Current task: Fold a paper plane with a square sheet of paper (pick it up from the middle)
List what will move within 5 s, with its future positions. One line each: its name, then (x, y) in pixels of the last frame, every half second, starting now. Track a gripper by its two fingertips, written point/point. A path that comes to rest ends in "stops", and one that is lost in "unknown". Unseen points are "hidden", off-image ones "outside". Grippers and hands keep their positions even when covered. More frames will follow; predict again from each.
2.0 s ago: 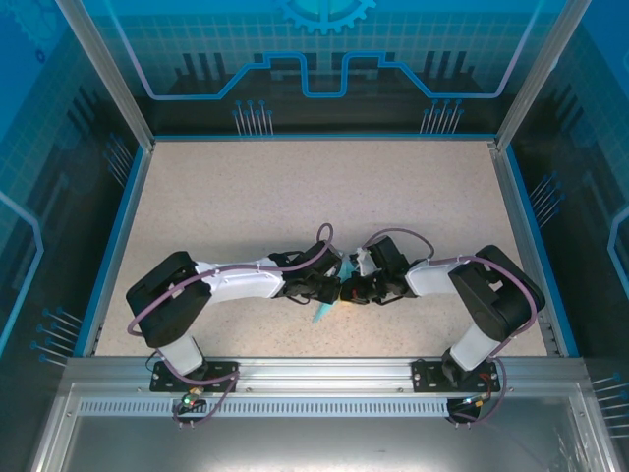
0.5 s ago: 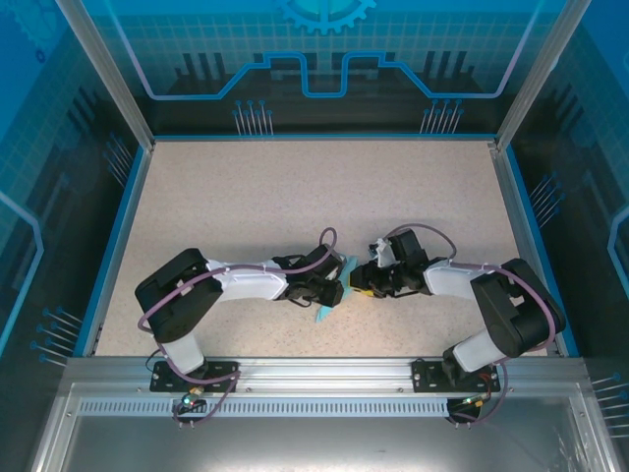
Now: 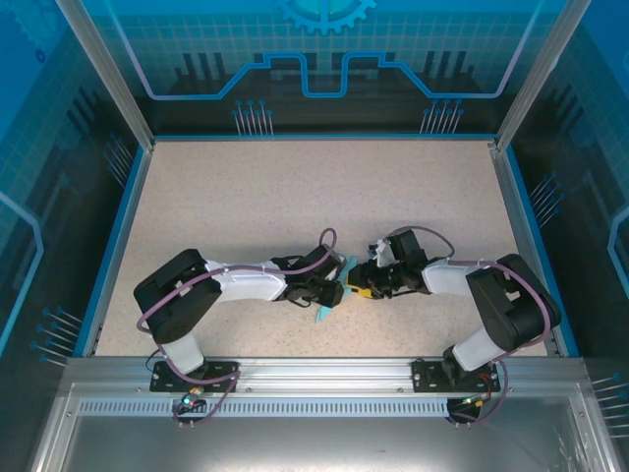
robot's left gripper: (332, 294)/(338, 296) (332, 294)/(337, 297) (331, 294)/(337, 297) (321, 295)/(332, 299) (308, 310)/(318, 313) (310, 313)/(313, 314) (310, 312)/(313, 314) (308, 310)/(314, 314) (304, 309)/(313, 317) (304, 303)/(315, 311) (312, 301)/(316, 303)

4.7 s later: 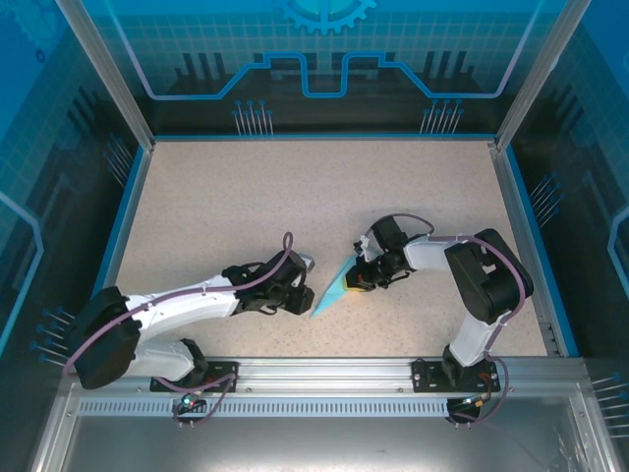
robot's left gripper: (301, 296)/(309, 300) (317, 306)/(319, 307) (318, 307)/(320, 308) (314, 306)/(316, 307) (322, 293)/(326, 294) (327, 300)/(329, 301) (327, 302)/(330, 303) (326, 304)/(328, 305) (324, 305)/(327, 306) (320, 308)/(324, 309) (322, 309)/(325, 310)

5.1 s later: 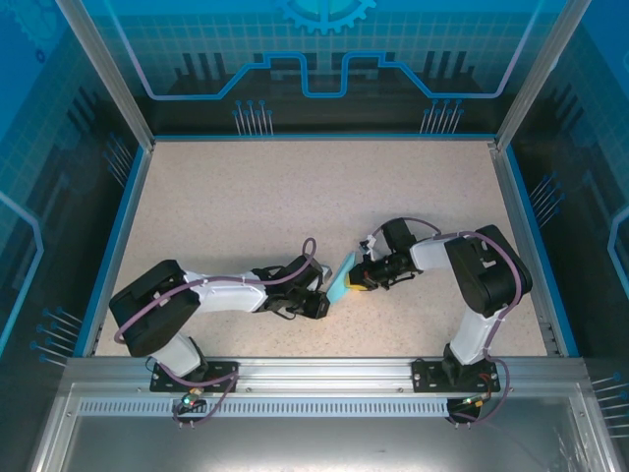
robot's left gripper: (322, 309)/(325, 310) (326, 308)/(329, 309) (328, 308)/(331, 309) (328, 308)/(331, 309) (327, 307)/(330, 309) (328, 299)/(332, 300) stops
robot's right gripper: (347, 285)/(347, 285) (357, 282)/(363, 285) (345, 282)/(348, 283) (342, 285)/(344, 286) (344, 287)/(345, 287) (344, 287)/(345, 288) (344, 286)/(346, 287) (340, 283)/(342, 284) (340, 284)/(340, 284) (347, 281)/(347, 281) (363, 268)/(363, 268)

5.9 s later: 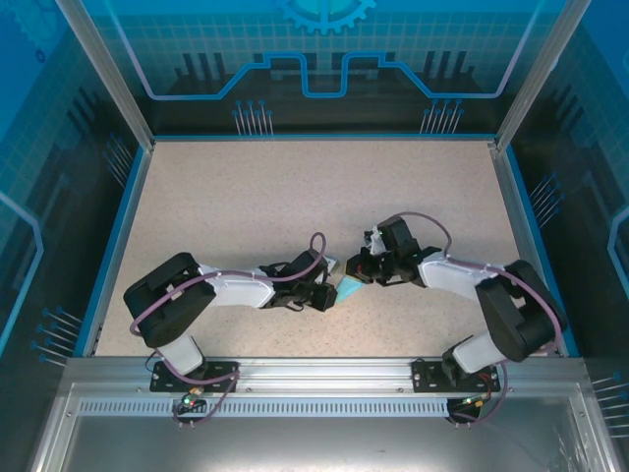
robot's left gripper: (329, 298)/(332, 299) (330, 298)/(332, 299) (330, 298)/(332, 299) (330, 296)/(332, 297) (328, 296)/(331, 297) (326, 297)/(329, 298) (327, 297)/(329, 298) (324, 300)/(327, 301) (321, 306)/(323, 307) (316, 307)/(319, 308) (328, 298)/(329, 299)
robot's right gripper: (345, 272)/(345, 272) (345, 275)/(345, 275) (347, 274)/(347, 274) (355, 265)/(355, 265) (366, 252)/(366, 252) (378, 237)/(378, 237) (347, 279)/(347, 279) (347, 280)/(347, 280) (343, 279)/(343, 279) stops

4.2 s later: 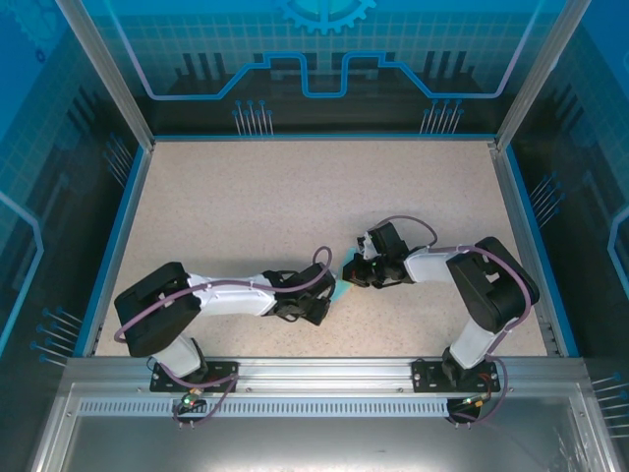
robot's left gripper: (319, 309)/(321, 311) (323, 292)/(326, 294) (324, 304)/(325, 305) (318, 311)/(319, 312) (320, 308)/(322, 309) (330, 286)/(335, 288) (330, 288)/(341, 291) (334, 286)/(342, 289) (334, 287)/(334, 288) (333, 283)/(333, 283) (336, 282)/(336, 282)
robot's right gripper: (343, 279)/(343, 279) (342, 278)/(342, 278) (342, 277)/(342, 277) (342, 277)/(342, 277) (346, 275)/(346, 275) (355, 269)/(361, 271) (362, 285)/(372, 289) (363, 280)/(373, 286) (361, 281)/(371, 286) (350, 280)/(359, 287) (342, 274)/(351, 282)

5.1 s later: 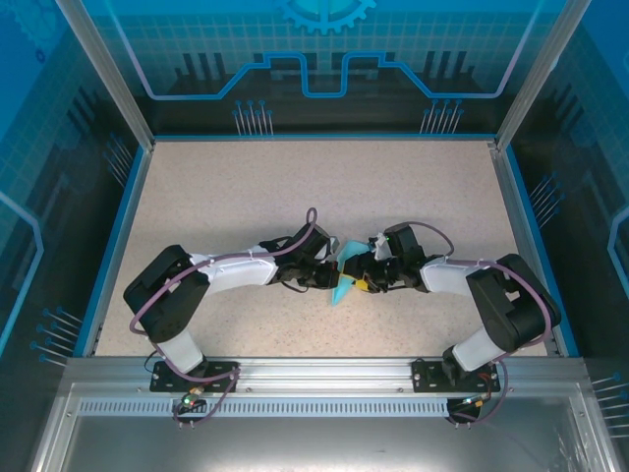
light blue paper plane: (349, 267) (349, 267) (349, 266) (349, 265) (349, 266) (352, 265) (360, 262) (361, 264) (359, 268) stops
robot's left gripper: (336, 282)/(336, 282) (335, 283)/(335, 283) (335, 282)/(335, 282) (335, 282)/(335, 282) (335, 282)/(336, 282) (334, 281)/(339, 281) (319, 269)/(335, 270) (296, 261)/(315, 260) (293, 267)/(313, 266) stops
robot's right gripper: (341, 273)/(350, 281) (340, 272)/(348, 282) (341, 275)/(348, 284) (344, 282)/(349, 286) (342, 281)/(346, 284) (345, 281)/(346, 282) (366, 273)/(367, 273) (363, 284)/(365, 284) (359, 286)/(363, 284) stops

